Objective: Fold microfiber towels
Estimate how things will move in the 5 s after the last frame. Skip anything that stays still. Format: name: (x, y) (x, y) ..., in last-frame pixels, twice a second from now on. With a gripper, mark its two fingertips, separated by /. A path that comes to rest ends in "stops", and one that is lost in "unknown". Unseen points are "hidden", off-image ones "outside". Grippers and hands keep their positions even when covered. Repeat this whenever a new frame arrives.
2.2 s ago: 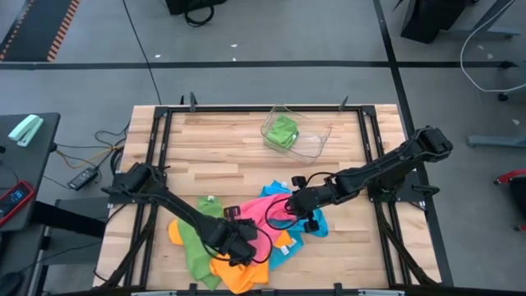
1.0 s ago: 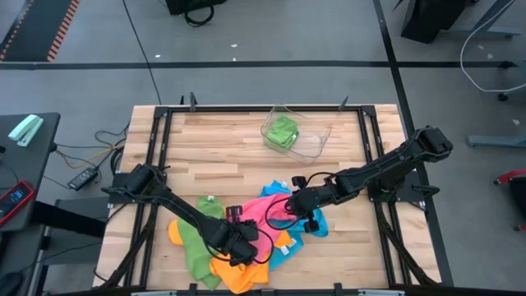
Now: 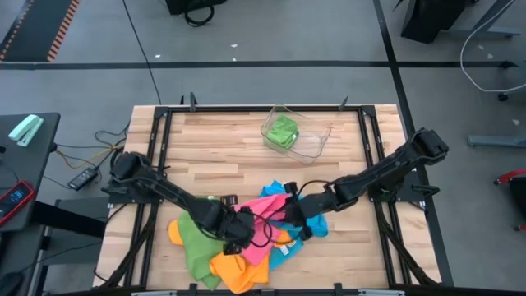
pink microfiber towel: (262, 214) (263, 214) (264, 214) (265, 214) (265, 214) (265, 214) (265, 214) (265, 215) (264, 217) (259, 223) (256, 227)
robot's left gripper: (239, 225)/(239, 226) (246, 224)/(246, 225) (254, 227)/(254, 228) (256, 225)/(257, 226) (255, 224)/(256, 230) (256, 229)/(257, 239) (256, 231)/(256, 240) (256, 233)/(256, 237) (253, 233)/(253, 233) (234, 252)/(234, 253) (223, 251)/(223, 252)
robot's right gripper: (277, 221)/(275, 213) (262, 228)/(260, 220) (260, 230)/(258, 222) (259, 228)/(258, 225) (259, 228)/(259, 227) (259, 231)/(259, 231) (256, 231)/(256, 231) (257, 230)/(257, 230) (260, 230)/(259, 228) (271, 225)/(268, 217) (277, 226)/(273, 216)

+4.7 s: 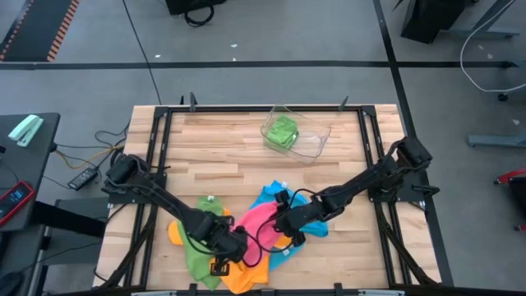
pink microfiber towel: (257, 225) (256, 228) (256, 228) (256, 228) (256, 228) (257, 225) (257, 221) (255, 227) (249, 231) stops
robot's left gripper: (230, 252)/(230, 253) (221, 253)/(221, 253) (221, 253)/(221, 254) (222, 254)/(222, 255) (224, 254)/(224, 255) (227, 255)/(226, 256) (227, 255)/(227, 256) (221, 255)/(221, 256) (203, 251)/(203, 252) stops
robot's right gripper: (273, 226)/(270, 218) (277, 222)/(274, 213) (280, 215)/(277, 206) (285, 215)/(282, 207) (276, 214)/(275, 211) (266, 197)/(266, 197) (264, 186)/(263, 186) (273, 214)/(273, 213) (278, 223)/(277, 223) (277, 237)/(277, 237) (283, 245)/(278, 238)

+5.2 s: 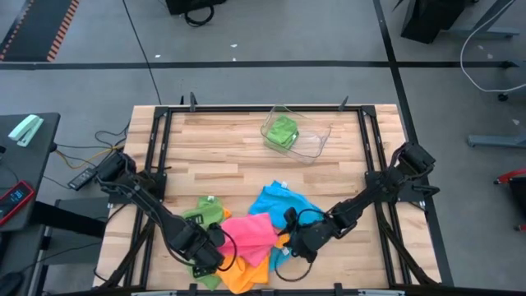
robot's right gripper: (282, 244)/(278, 234) (280, 249)/(277, 238) (275, 246)/(273, 236) (275, 240)/(274, 239) (276, 243)/(276, 243) (279, 247)/(278, 243) (277, 241)/(277, 240) (259, 204)/(259, 204) (266, 210)/(266, 210) (278, 236)/(278, 235) (277, 240)/(276, 240)

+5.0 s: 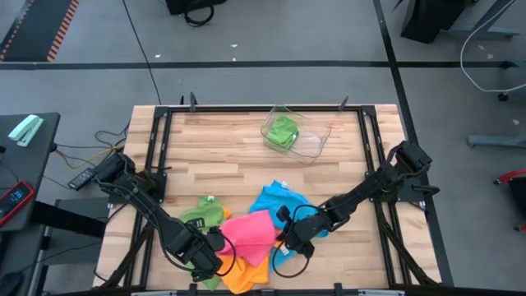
pink microfiber towel: (247, 232) (247, 232) (247, 232) (247, 232) (247, 232) (248, 231) (253, 220) (261, 184) (263, 163) (264, 168) (262, 182)
robot's left gripper: (205, 252)/(205, 253) (205, 253)/(205, 254) (205, 253)/(205, 254) (205, 252)/(205, 254) (205, 252)/(205, 254) (206, 251)/(206, 253) (221, 217)/(221, 218) (228, 174)/(229, 174) (234, 153)/(234, 154) (237, 165)/(237, 166) (235, 188)/(235, 189)
robot's right gripper: (277, 240)/(276, 240) (276, 244)/(273, 240) (272, 240)/(269, 234) (271, 239)/(269, 233) (271, 238)/(270, 236) (272, 235)/(271, 233) (280, 214)/(279, 211) (289, 178)/(289, 175) (289, 159)/(289, 156) (286, 170)/(286, 168) (287, 183)/(286, 181)

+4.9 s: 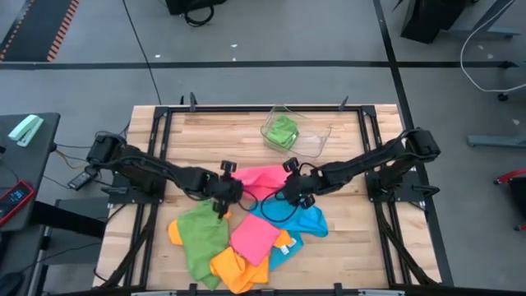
pink microfiber towel: (262, 181) (259, 185) (257, 187) (256, 190) (255, 192) stops
robot's left gripper: (237, 186)/(237, 187) (230, 196)/(230, 198) (228, 202)/(228, 204) (228, 209)/(227, 211) (231, 210)/(230, 216) (239, 204)/(239, 214) (236, 208)/(236, 215) (231, 210)/(231, 216) (227, 203)/(226, 209) (227, 204)/(223, 214) (227, 205)/(221, 213)
robot's right gripper: (287, 183)/(286, 181) (289, 184)/(288, 182) (292, 191)/(290, 185) (298, 194)/(296, 185) (264, 199)/(262, 189) (265, 205)/(262, 196) (265, 201)/(263, 193) (274, 199)/(271, 191) (272, 195)/(269, 187) stops

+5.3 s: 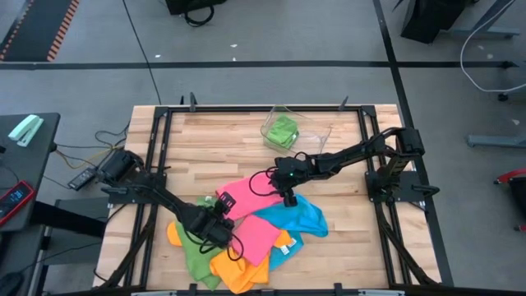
pink microfiber towel: (251, 194) (251, 194) (251, 194) (253, 194) (256, 193) (261, 192) (265, 190) stops
robot's left gripper: (227, 206)/(221, 213) (227, 206)/(224, 209) (229, 210)/(229, 210) (235, 209)/(235, 209) (243, 204)/(243, 204) (250, 200)/(250, 200) (257, 196)/(257, 196) (263, 198)/(263, 198) (267, 197)/(264, 199) (259, 187)/(255, 194) (257, 184)/(255, 189)
robot's right gripper: (271, 194)/(269, 185) (270, 194)/(269, 185) (269, 196)/(267, 187) (262, 204)/(260, 195) (270, 199)/(269, 190) (290, 185)/(289, 176) (294, 184)/(294, 174) (293, 187)/(293, 177) (292, 187)/(292, 177) (291, 187)/(290, 177) (284, 194)/(283, 183)

